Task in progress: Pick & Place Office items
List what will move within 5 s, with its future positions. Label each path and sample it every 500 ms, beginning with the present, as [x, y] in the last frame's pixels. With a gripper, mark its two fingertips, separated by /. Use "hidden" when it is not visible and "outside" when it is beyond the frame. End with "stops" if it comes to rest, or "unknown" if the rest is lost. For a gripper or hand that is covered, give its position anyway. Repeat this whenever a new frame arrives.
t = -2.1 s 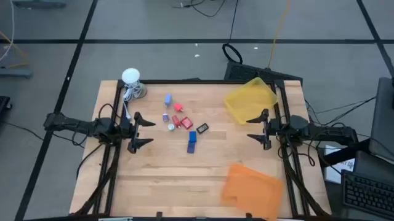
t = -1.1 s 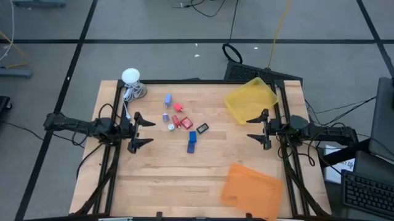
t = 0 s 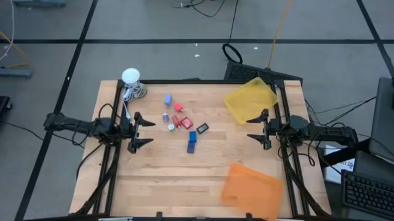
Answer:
robot's left gripper: [156, 125]/[154, 140] [156, 125]/[154, 140] [156, 125]/[154, 140] [156, 125]/[154, 140] [156, 125]/[154, 140] [156, 125]/[154, 140] [156, 125]/[153, 139] [156, 125]/[153, 139] [156, 125]/[153, 139] [152, 120]/[148, 134] [160, 121]/[161, 131]

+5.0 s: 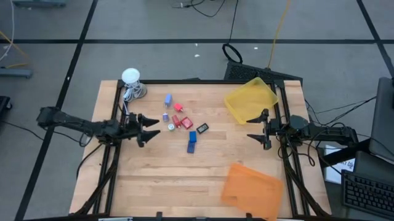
small green and white round stamp: [171, 127] [171, 127] [171, 127] hidden hidden [183, 133] [193, 134] [215, 128] [227, 125] [229, 123] [230, 123]
robot's left gripper: [160, 121]/[161, 131] [168, 122]/[174, 133] [168, 123]/[176, 133] [173, 125]/[179, 136] [176, 130]/[179, 136] [185, 130]/[187, 135] [199, 131]/[199, 136] [220, 125]/[221, 129] [231, 124]/[231, 126] [232, 120]/[233, 123] [232, 118]/[233, 121]
robot's right gripper: [246, 136]/[246, 124] [246, 136]/[246, 124] [246, 136]/[246, 124] [246, 136]/[246, 124] [246, 136]/[246, 124] [246, 136]/[246, 124] [246, 136]/[246, 124] [247, 135]/[247, 123] [246, 130]/[246, 120] [239, 131]/[242, 119] [232, 128]/[238, 116]

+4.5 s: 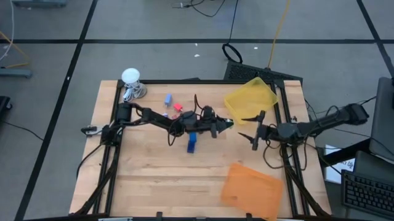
small green and white round stamp: [229, 123] [230, 123] [232, 123] [233, 124] [233, 126] [235, 129] [239, 134] [245, 143] [245, 142] [249, 125] [257, 104]
robot's left gripper: [232, 120]/[233, 123] [232, 118]/[233, 121] [237, 121]/[238, 124] [237, 121]/[238, 124] [233, 118]/[234, 124] [223, 111]/[224, 119] [203, 115]/[203, 123] [193, 116]/[195, 125] stops
robot's right gripper: [239, 131]/[242, 119] [232, 128]/[238, 116] [230, 129]/[235, 119] [231, 127]/[233, 122] [230, 130]/[232, 125] [231, 131]/[232, 125] [238, 135]/[238, 130] [247, 150]/[244, 145] [247, 150]/[244, 145] [241, 127]/[242, 122] [256, 104]/[260, 102]

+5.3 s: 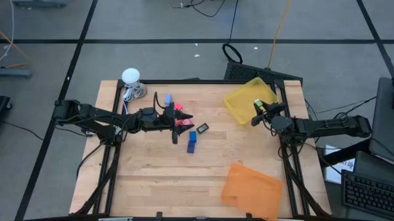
robot's left gripper: [193, 116]/[195, 124] [192, 112]/[194, 120] [192, 111]/[194, 119] [192, 111]/[194, 119] [192, 111]/[194, 119] [192, 111]/[194, 119] [192, 111]/[194, 119] [192, 111]/[194, 119] [181, 107]/[186, 111] [166, 97]/[173, 99] [165, 100]/[172, 102]
robot's right gripper: [256, 103]/[260, 101] [256, 98]/[260, 97] [256, 98]/[261, 97] [248, 95]/[253, 92] [242, 106]/[242, 101] [241, 112]/[239, 106] [244, 135]/[239, 127] [248, 143]/[241, 135] [241, 136]/[237, 127] [236, 127]/[234, 119] [236, 127]/[234, 119]

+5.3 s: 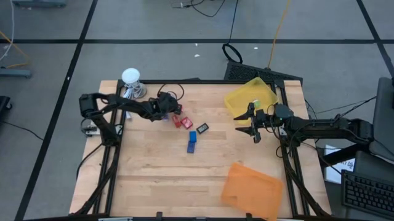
light blue ink bottle: hidden hidden hidden hidden [200, 118] [217, 128] [220, 129] [220, 128] [221, 127] [229, 135] [241, 150]
robot's left gripper: [167, 101]/[174, 102] [167, 100]/[173, 101] [171, 99]/[174, 101] [193, 108]/[195, 111] [200, 117]/[201, 121] [216, 126]/[217, 131] [219, 127]/[220, 132] [219, 127]/[220, 132] [217, 124]/[219, 137] [202, 115]/[205, 130] [190, 106]/[194, 119]
robot's right gripper: [236, 127]/[234, 119] [236, 127]/[234, 119] [235, 127]/[234, 119] [235, 124]/[234, 116] [234, 128]/[233, 119] [229, 131]/[228, 119] [224, 133]/[223, 122] [223, 131]/[223, 125] [224, 131]/[223, 127] [229, 124]/[229, 121] [250, 153]/[245, 150]

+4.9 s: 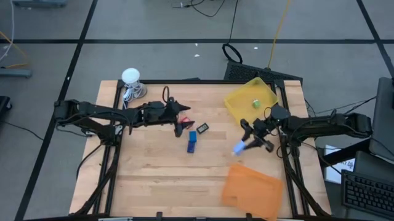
light blue ink bottle: [238, 148] [252, 160] [248, 158] [236, 143] [237, 116] [252, 97] hidden hidden hidden hidden hidden
robot's left gripper: [191, 108]/[195, 121] [189, 105]/[194, 116] [190, 105]/[195, 116] [190, 104]/[195, 115] [190, 104]/[195, 115] [190, 105]/[195, 116] [190, 105]/[195, 115] [190, 105]/[195, 115] [189, 107]/[194, 118] [174, 116]/[181, 123] [173, 118]/[180, 126]
robot's right gripper: [244, 148]/[240, 144] [258, 161]/[253, 158] [258, 161]/[253, 158] [237, 143]/[235, 139] [236, 110]/[238, 107] [253, 95]/[256, 93] [259, 95]/[263, 93] [256, 96]/[264, 93] [238, 110]/[239, 104] [237, 115]/[237, 109] [237, 115]/[237, 109]

